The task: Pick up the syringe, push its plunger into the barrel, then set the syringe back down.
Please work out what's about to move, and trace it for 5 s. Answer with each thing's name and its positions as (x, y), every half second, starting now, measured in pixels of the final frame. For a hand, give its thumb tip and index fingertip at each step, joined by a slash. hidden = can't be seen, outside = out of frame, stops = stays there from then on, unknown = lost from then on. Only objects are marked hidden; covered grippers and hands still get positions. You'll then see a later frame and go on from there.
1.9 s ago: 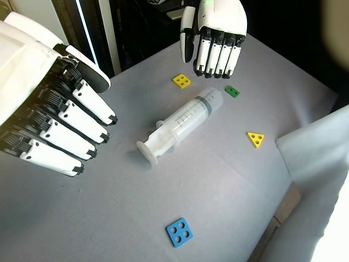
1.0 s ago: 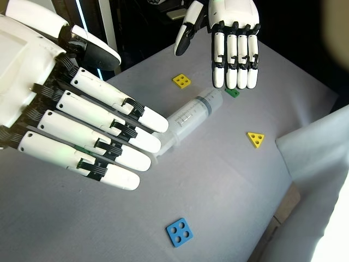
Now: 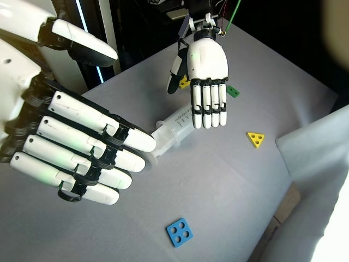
large clear plastic syringe: (183, 123) (183, 123) (183, 123) (182, 123) (181, 122) (183, 118) (185, 113) (188, 108) (186, 107) (185, 105) (190, 103)
left robot hand: (116, 59)/(154, 146) (109, 81)/(138, 158) (103, 102)/(124, 169) (102, 108)/(120, 168) (100, 111)/(117, 169) (95, 119)/(112, 173) (90, 128)/(106, 177) (97, 120)/(112, 170) (131, 109)/(139, 156) (152, 103)/(155, 148) (166, 99)/(165, 146)
right robot hand: (170, 93)/(197, 128) (169, 102)/(196, 138) (170, 111)/(197, 147) (170, 113)/(198, 147) (175, 112)/(193, 138) (177, 107)/(194, 135) (179, 102)/(196, 132) (183, 94)/(201, 128) (181, 92)/(199, 126) (180, 91)/(197, 125) (184, 90)/(202, 125)

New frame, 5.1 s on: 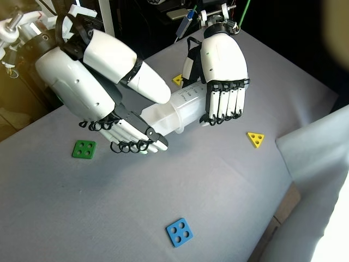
large clear plastic syringe: (191, 103) (201, 101) (211, 97) (212, 97) (201, 98) (193, 98) (187, 102) (177, 108) (176, 112) (175, 117) (175, 119)
left robot hand: (169, 98)/(167, 145) (191, 88)/(187, 138) (219, 79)/(210, 130) (223, 70)/(216, 124) (196, 71)/(199, 137) (170, 67)/(197, 135) (152, 72)/(195, 128) (136, 85)/(182, 131) (139, 81)/(183, 115) (141, 76)/(184, 100) (142, 75)/(186, 92)
right robot hand: (185, 90)/(203, 124) (191, 88)/(209, 124) (196, 88)/(217, 122) (193, 88)/(216, 122) (184, 88)/(201, 122) (177, 89)/(194, 123) (171, 94)/(188, 126) (162, 100)/(179, 131) (161, 103)/(179, 136) (160, 106)/(178, 142) (161, 94)/(185, 144)

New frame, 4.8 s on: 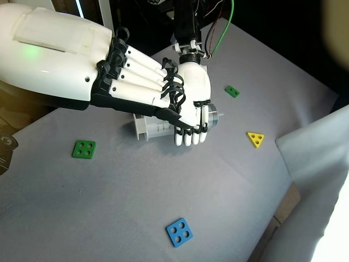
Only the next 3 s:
left robot hand: (143, 74)/(184, 90) (142, 76)/(190, 96) (142, 60)/(187, 81) (143, 44)/(184, 67) (141, 47)/(184, 71) (139, 51)/(184, 76) (136, 55)/(184, 80)
right robot hand: (159, 108)/(178, 145) (162, 74)/(194, 142) (159, 44)/(183, 95) (155, 14)/(172, 48) (161, 15)/(175, 49) (166, 17)/(178, 49) (172, 19)/(181, 50)

